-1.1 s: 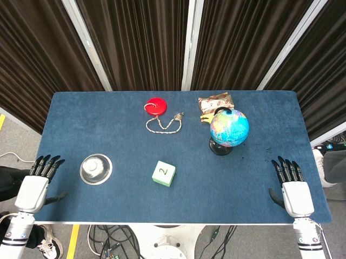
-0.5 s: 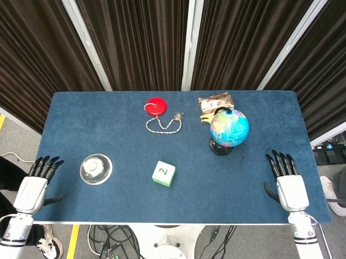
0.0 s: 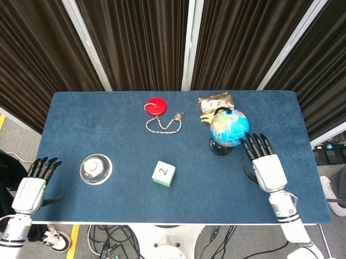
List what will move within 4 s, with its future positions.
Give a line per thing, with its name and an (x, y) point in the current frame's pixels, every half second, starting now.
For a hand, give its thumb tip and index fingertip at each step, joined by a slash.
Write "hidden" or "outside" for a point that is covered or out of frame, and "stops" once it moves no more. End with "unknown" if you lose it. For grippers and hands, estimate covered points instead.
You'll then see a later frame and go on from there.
right robot hand: (244, 166)/(240, 139) (240, 164)/(233, 137) (257, 159)/(260, 130) (248, 165)/(246, 138) (249, 166)/(246, 139) (269, 159)/(275, 130) (252, 161)/(250, 132) (231, 169)/(223, 145) (258, 163)/(258, 135)

